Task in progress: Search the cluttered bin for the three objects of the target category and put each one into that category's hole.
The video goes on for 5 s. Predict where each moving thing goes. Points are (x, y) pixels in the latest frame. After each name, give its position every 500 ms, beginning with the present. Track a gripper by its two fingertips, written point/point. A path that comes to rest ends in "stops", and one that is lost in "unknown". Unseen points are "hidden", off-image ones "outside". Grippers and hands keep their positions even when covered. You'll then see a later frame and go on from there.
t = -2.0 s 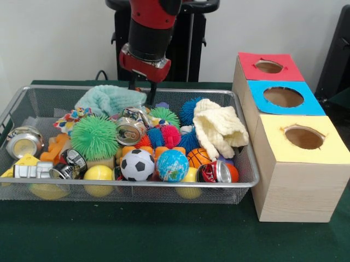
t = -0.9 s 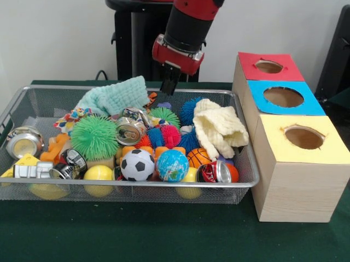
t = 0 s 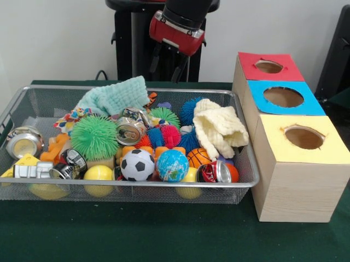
mint green knitted cloth: (114, 98) (114, 99) (114, 100) (113, 101) (115, 101) (115, 99) (108, 100) (96, 100) (81, 100) (59, 109) (42, 114)
gripper: (168, 78)/(150, 70) (157, 88)/(140, 80) (148, 105)/(132, 97) (149, 112)/(133, 104) (146, 106)/(143, 104) (145, 101)/(145, 101) (110, 95)/(110, 95) (64, 91)/(64, 91) (45, 94)/(45, 94) (25, 97)/(25, 97) (3, 90)/outside

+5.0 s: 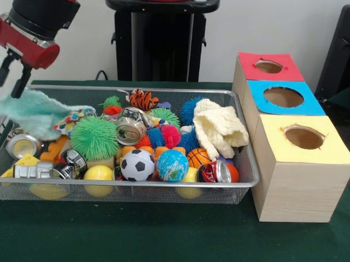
mint green knitted cloth: (42, 114) (45, 134) stops
gripper: (3, 90)/outside (6, 88)/outside (27, 88)/(10, 77) (69, 96)/(52, 89) (113, 102)/(96, 99) (154, 83)/(136, 86) (161, 80)/(143, 85) (151, 89)/(132, 94) (139, 93)/(119, 97) (140, 102)/(120, 107) (153, 105)/(134, 110)

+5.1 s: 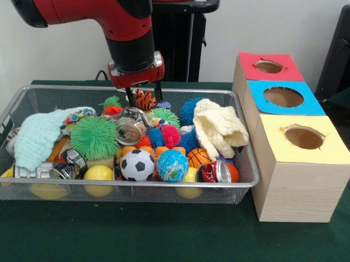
gripper: (154, 103)/(136, 108) (154, 101)/(136, 106) (154, 103)/(136, 108) (145, 103)/(127, 108) (136, 102)/(118, 106) (132, 99)/(115, 102) (134, 90)/(117, 93) (133, 86)/(116, 90) (139, 100)/(122, 105) (148, 102)/(130, 107) (160, 99)/(144, 103)

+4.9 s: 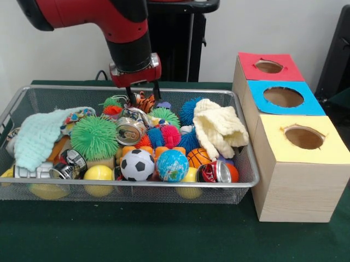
orange striped tiger plush: (141, 103) (146, 101) (145, 102) (140, 101) (132, 100) (130, 100) (125, 104) (121, 111) (134, 108) (149, 101) (168, 81)
gripper: (154, 101)/(137, 106) (168, 98)/(152, 103) (164, 102)/(148, 106) (151, 103)/(135, 105) (135, 95)/(119, 96) (131, 96)/(115, 97) (129, 99)/(112, 100) (119, 115)/(118, 115) (127, 113)/(126, 113) (147, 99)/(147, 99) (164, 82)/(164, 82)

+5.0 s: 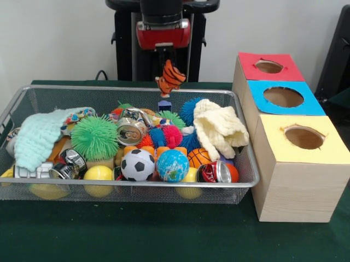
orange striped tiger plush: (170, 79) (181, 57) (203, 39) (219, 35) (233, 33) (250, 33) (262, 42) (265, 45) (267, 44) (273, 42) (275, 40)
gripper: (166, 80)/(166, 80) (177, 58)/(177, 58) (198, 38)/(198, 38) (216, 34)/(216, 34) (228, 33)/(228, 33) (247, 29)/(247, 29) (258, 40)/(258, 40) (261, 47)/(261, 47) (265, 45)/(265, 45) (269, 42)/(269, 42) (272, 39)/(272, 39)

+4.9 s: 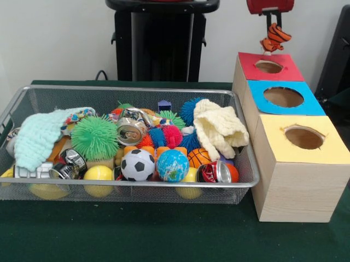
orange striped tiger plush: (275, 39) (276, 45) (278, 57) hidden hidden hidden hidden hidden hidden hidden hidden
gripper: (271, 39)/(271, 39) (273, 45)/(273, 45) (280, 55)/(273, 55) (289, 54)/(271, 55) (285, 58)/(267, 59) (262, 61)/(244, 59) (246, 69)/(226, 67) (224, 93)/(205, 91) (208, 113)/(190, 110) (207, 130)/(190, 127) (206, 135)/(205, 135)

